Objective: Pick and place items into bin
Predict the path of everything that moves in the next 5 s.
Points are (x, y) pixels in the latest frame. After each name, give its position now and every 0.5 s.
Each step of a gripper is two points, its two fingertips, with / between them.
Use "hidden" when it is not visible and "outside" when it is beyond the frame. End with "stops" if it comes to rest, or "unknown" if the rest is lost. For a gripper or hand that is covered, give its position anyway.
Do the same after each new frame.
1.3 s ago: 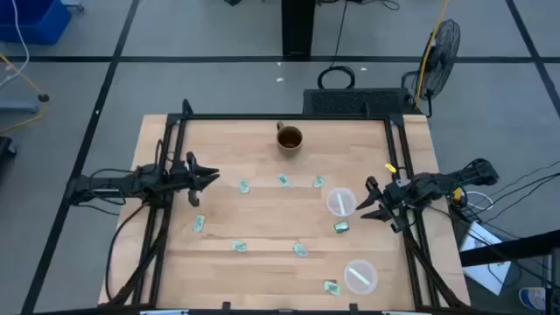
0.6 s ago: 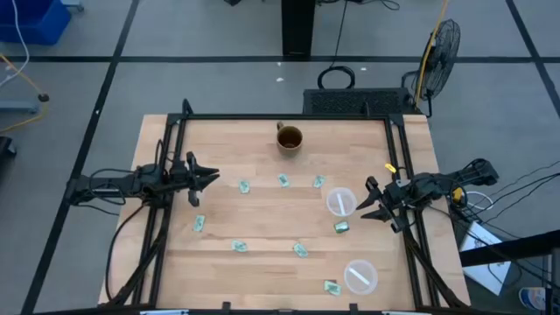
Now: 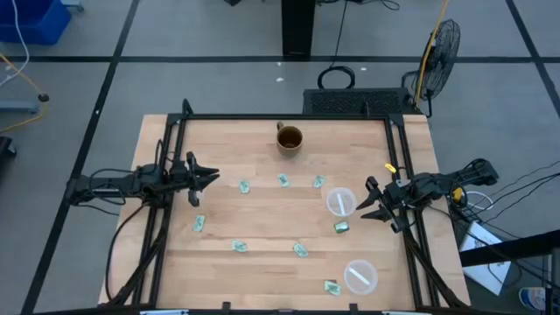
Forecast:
robot's left gripper: (219, 171)/(220, 175) (219, 171)/(220, 175) (219, 171)/(220, 175) (219, 171)/(220, 175) (219, 171)/(220, 175) (220, 170)/(220, 173) (225, 175)/(226, 179) (229, 170)/(231, 173) (235, 152)/(237, 156) stops
robot's right gripper: (360, 217)/(356, 210) (360, 217)/(356, 210) (360, 217)/(356, 210) (360, 217)/(356, 210) (360, 217)/(356, 210) (366, 213)/(362, 205) (359, 194)/(358, 186) (348, 179)/(348, 171) (324, 165)/(326, 158) (318, 170)/(321, 164) (318, 176)/(321, 171)

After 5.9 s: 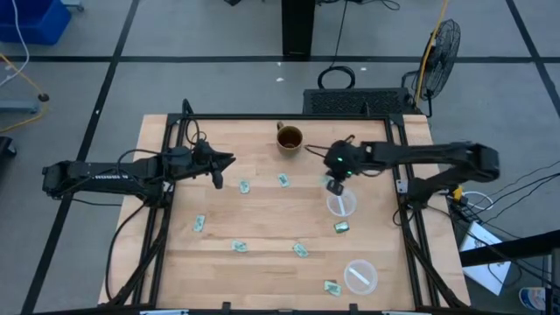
teal wrapped candy: (327, 181) (343, 197) hidden hidden (343, 194) stops
robot's right gripper: (328, 173)/(328, 173) (345, 193)/(345, 193) (343, 195)/(344, 191) (339, 224)/(337, 219) (344, 241)/(342, 235) (340, 236)/(337, 228) (340, 232)/(337, 227) (339, 229)/(339, 229) (335, 238)/(335, 238) (336, 234)/(334, 228) (339, 231)/(336, 224)

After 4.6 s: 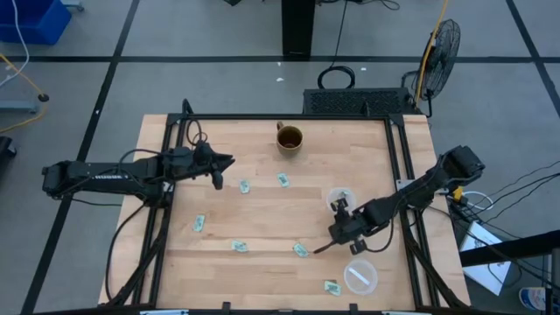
robot's left gripper: (233, 157)/(235, 160) (233, 157)/(235, 161) (233, 157)/(235, 161) (233, 157)/(235, 161) (233, 157)/(235, 161) (233, 158)/(235, 161) (235, 166)/(236, 169) (238, 176)/(240, 180) (245, 180)/(246, 184) stops
robot's right gripper: (337, 232)/(335, 225) (339, 230)/(336, 224) (338, 231)/(338, 230) (340, 249)/(340, 249) (357, 271)/(356, 271) (356, 276)/(355, 271) (356, 276)/(355, 270) (332, 224)/(332, 218) (326, 204)/(327, 198) (325, 195)/(326, 190) (324, 195)/(326, 189)

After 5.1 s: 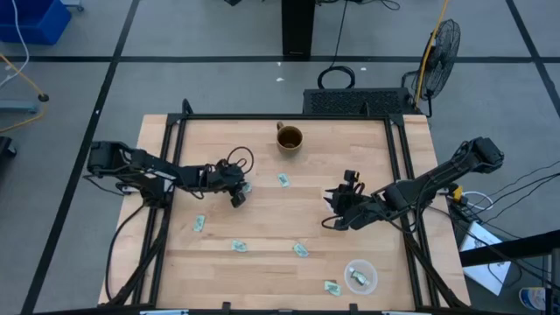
teal wrapped candy: (247, 187) (267, 191) (292, 194) (317, 197) (333, 199) (333, 199) hidden hidden (333, 199) stops
robot's left gripper: (243, 182)/(245, 185) (267, 186)/(267, 186) (299, 181)/(299, 181) (329, 190)/(329, 190) (334, 190)/(334, 192) (327, 190)/(328, 196) (263, 154)/(265, 161) (206, 131)/(209, 137) (210, 148)/(214, 153) (217, 147)/(220, 152) (222, 155)/(225, 160)
robot's right gripper: (324, 197)/(326, 191) (326, 200)/(327, 195) (351, 194)/(354, 189) (362, 208)/(364, 203) (363, 215)/(364, 210) (357, 211)/(358, 206) (316, 215)/(316, 208) (290, 195)/(290, 184) (284, 187)/(285, 178) (281, 188)/(281, 178) (285, 185)/(286, 181)

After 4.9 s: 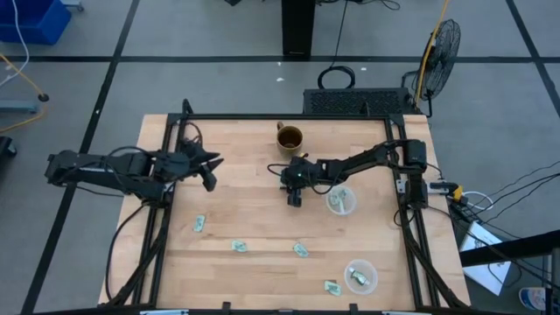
robot's left gripper: (220, 154)/(224, 159) (227, 156)/(231, 160) (230, 160)/(233, 165) (230, 160)/(233, 165) (231, 160)/(233, 164) (230, 170)/(232, 175) (201, 216)/(202, 220) (195, 211)/(197, 216) (197, 217)/(199, 222) (198, 222)/(201, 227) (198, 226)/(200, 230)
robot's right gripper: (285, 186)/(286, 180) (285, 193)/(285, 192) (331, 254)/(330, 254) (359, 280)/(359, 280) (360, 280)/(359, 276) (348, 285)/(347, 280) (335, 262)/(331, 258) (329, 249)/(326, 244) stops

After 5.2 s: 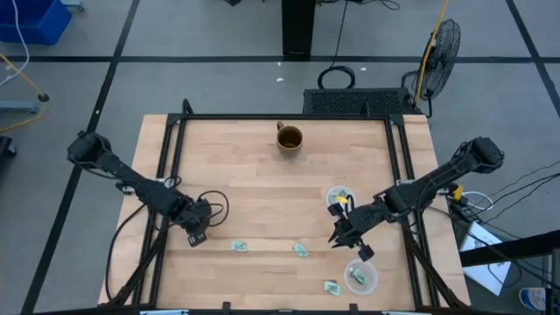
teal wrapped candy: hidden (256, 201) (270, 191) (287, 184) (292, 185) (292, 185) (292, 185) (319, 190) (337, 198) (339, 202) (339, 205)
robot's left gripper: (200, 225)/(200, 225) (247, 204)/(247, 205) (271, 186)/(271, 186) (293, 184)/(293, 184) (292, 181)/(292, 181) (293, 183)/(293, 183) (293, 182)/(293, 183) (291, 184)/(291, 187) (286, 171)/(290, 180) (286, 170)/(289, 179) (267, 184)/(268, 194)
robot's right gripper: (331, 246)/(329, 242) (318, 221)/(317, 216) (300, 199)/(301, 187) (287, 186)/(290, 176) (288, 186)/(291, 176) (289, 184)/(290, 179) (290, 182)/(290, 182) (311, 179)/(311, 179) (343, 200)/(343, 200) (339, 201)/(341, 195) (333, 201)/(334, 194)

